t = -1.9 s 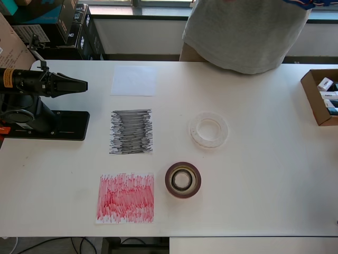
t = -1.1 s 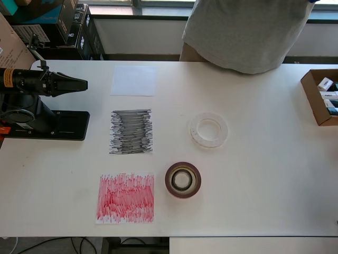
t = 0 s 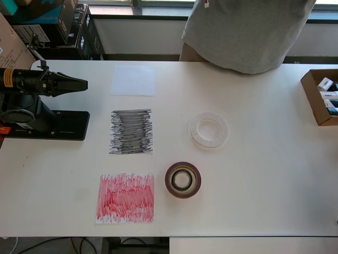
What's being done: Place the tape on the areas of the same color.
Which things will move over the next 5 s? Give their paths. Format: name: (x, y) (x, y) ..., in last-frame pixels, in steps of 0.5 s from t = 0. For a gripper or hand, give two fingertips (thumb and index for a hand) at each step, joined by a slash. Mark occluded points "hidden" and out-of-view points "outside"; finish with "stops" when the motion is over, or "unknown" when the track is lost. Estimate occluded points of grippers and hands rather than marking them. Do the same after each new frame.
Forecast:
hand on the left: outside outside (232, 24)/(226, 35) (231, 17)/(225, 29) (236, 7)/(230, 13) outside outside outside outside outside (245, 16)/(238, 28)
robot's right gripper: (87, 84)/(86, 84) (87, 84)/(86, 84) (87, 84)/(86, 84) (86, 77)/(85, 77) (98, 42)/(98, 39) (138, 35)/(141, 32) (168, 54)/(173, 56) (175, 78)/(178, 85) (180, 96)/(179, 104) (199, 121)/(196, 128) (204, 134)/(200, 141)

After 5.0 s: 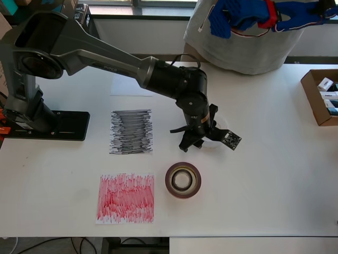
white tape roll: (209, 130) (209, 130) (209, 130) (209, 130) (209, 129) (197, 105) (178, 65) (163, 70) (147, 75) (132, 80) (132, 79)
hand on the left: (245, 16)/(238, 28) (255, 10)/(245, 20) (259, 2)/(249, 3) outside outside outside outside outside outside (309, 12)/(304, 20) outside
robot's right gripper: (204, 134)/(200, 141) (203, 136)/(199, 142) (205, 134)/(201, 141) (203, 136)/(198, 143) (201, 138)/(199, 142) (205, 126)/(203, 131) (181, 73)/(183, 77) (152, 78)/(155, 80) (137, 84)/(139, 87) stops

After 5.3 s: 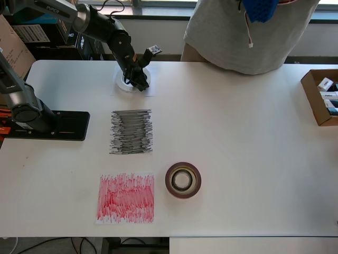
robot's right gripper: (139, 84)/(142, 86) (139, 86)/(143, 90) (140, 82)/(146, 87) (143, 79)/(148, 85) (139, 100)/(139, 110) (166, 123)/(165, 136) (195, 140)/(195, 153) (188, 151)/(188, 162) (187, 154)/(187, 165) stops

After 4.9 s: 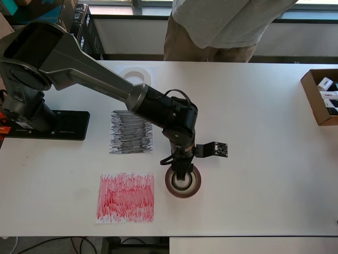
dark red tape roll: (183, 180) (183, 180) (183, 179) (184, 178) (184, 177) (185, 175) (188, 170) (182, 171) (159, 184) (136, 196) (128, 197)
hand on the left: outside outside outside outside (205, 60)/(204, 70) (188, 61)/(182, 67) (169, 59)/(161, 65) (164, 59)/(163, 69) (172, 58)/(167, 66) (181, 57)/(171, 64) outside
hand on the right: outside outside outside outside outside (310, 96)/(323, 106) (285, 142)/(307, 155) (282, 134)/(302, 148) (277, 114)/(288, 129) (271, 94)/(275, 110) outside
robot's right gripper: (185, 155)/(185, 165) (186, 156)/(186, 166) (187, 153)/(187, 164) (186, 153)/(186, 164) (187, 152)/(187, 162) (187, 156)/(187, 159) (187, 156)/(187, 159) (190, 149)/(190, 153) (152, 171)/(151, 175) (136, 179)/(136, 183) (131, 176)/(131, 179)

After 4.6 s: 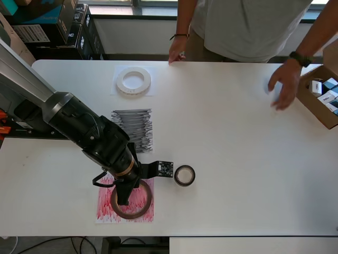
dark red tape roll: (131, 199) (128, 197) (124, 195) (126, 197) stops
hand on the left: (183, 57)/(172, 63) outside outside outside outside outside outside (202, 20)/(200, 25) (199, 21)/(196, 27) (187, 24)/(185, 31) (180, 24)/(179, 30)
hand on the right: (270, 90)/(273, 106) outside outside outside outside outside outside outside (335, 139)/(337, 143) outside outside
robot's right gripper: (136, 178)/(135, 182) (131, 176)/(131, 179) (129, 175)/(129, 178) (131, 176)/(131, 179) (131, 177)/(131, 180) (131, 177)/(131, 180) (132, 176)/(131, 181) (133, 174)/(132, 184) (136, 173)/(136, 184) (132, 167)/(130, 179) (118, 153)/(112, 166)

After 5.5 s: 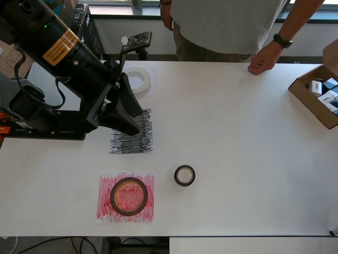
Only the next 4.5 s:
hand on the left: (173, 24)/(172, 31) (166, 21)/(165, 28) (164, 23)/(163, 30) (170, 30)/(169, 38) (176, 27)/(172, 34) (181, 5)/(171, 10) outside outside outside outside
hand on the right: (249, 68)/(253, 73) (244, 53)/(247, 59) (253, 45)/(253, 51) (270, 51)/(272, 58) (276, 62)/(285, 65) stops
robot's right gripper: (137, 114)/(136, 125) (170, 104)/(171, 113) (179, 133)/(179, 142) (177, 150)/(176, 159) (180, 153)/(180, 162) (196, 159)/(195, 168) (193, 161)/(192, 170) (192, 165)/(191, 174) (191, 164)/(190, 173) (188, 164)/(187, 173)

